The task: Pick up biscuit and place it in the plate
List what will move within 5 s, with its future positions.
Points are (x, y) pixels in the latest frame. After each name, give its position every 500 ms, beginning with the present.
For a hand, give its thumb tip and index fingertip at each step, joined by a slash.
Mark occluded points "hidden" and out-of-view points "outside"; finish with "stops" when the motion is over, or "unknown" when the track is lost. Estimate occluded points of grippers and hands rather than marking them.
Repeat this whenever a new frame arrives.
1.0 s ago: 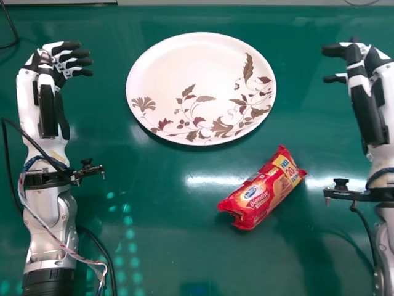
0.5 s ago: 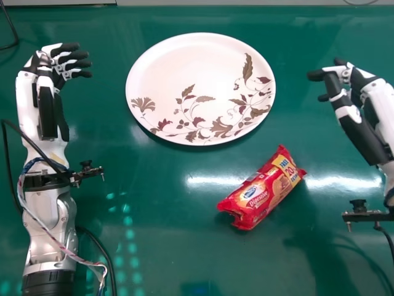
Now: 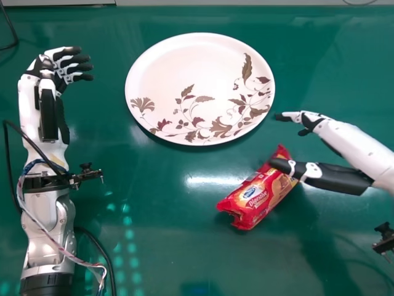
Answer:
red biscuit packet: (262, 189) (262, 189) (262, 189) (262, 189) (262, 189) (262, 189) (262, 189) (260, 188) (259, 187) (252, 180) (250, 177)
left robot hand: (47, 63)/(81, 50) (48, 64)/(81, 51) (50, 63)/(82, 50) (51, 61)/(83, 50) (52, 60)/(84, 49) (52, 60)/(84, 49) (50, 60)/(82, 48) (46, 59)/(78, 47) (41, 59)/(74, 46) (34, 53)/(67, 40) (33, 49)/(66, 37)
right robot hand: (270, 162)/(275, 117) (257, 187)/(257, 133) (261, 180)/(260, 122) (265, 208)/(253, 145) (269, 237)/(246, 168) (272, 230)/(250, 163) (265, 224)/(248, 162) (255, 218)/(248, 166) (246, 212)/(248, 170) (233, 194)/(240, 164) (229, 187)/(237, 161)

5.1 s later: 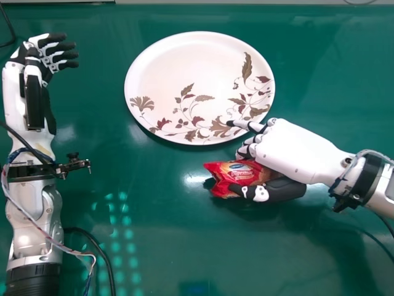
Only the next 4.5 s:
red biscuit packet: (249, 176) (257, 160) (231, 119) (204, 79) (199, 71) (199, 72) stops
left robot hand: (33, 49)/(67, 36) (33, 49)/(67, 37) (37, 50)/(70, 38) (41, 52)/(74, 38) (42, 53)/(75, 40) (42, 55)/(75, 42) (43, 56)/(76, 43) (46, 56)/(79, 45) (51, 56)/(85, 47) (52, 55)/(86, 46)
right robot hand: (229, 187)/(237, 160) (232, 168)/(244, 141) (205, 123)/(219, 100) (177, 79)/(194, 58) (175, 69)/(190, 41) (178, 68)/(191, 30) (186, 58)/(197, 17) (224, 17)/(234, 0) (314, 4)/(310, 3) (352, 18)/(336, 14)

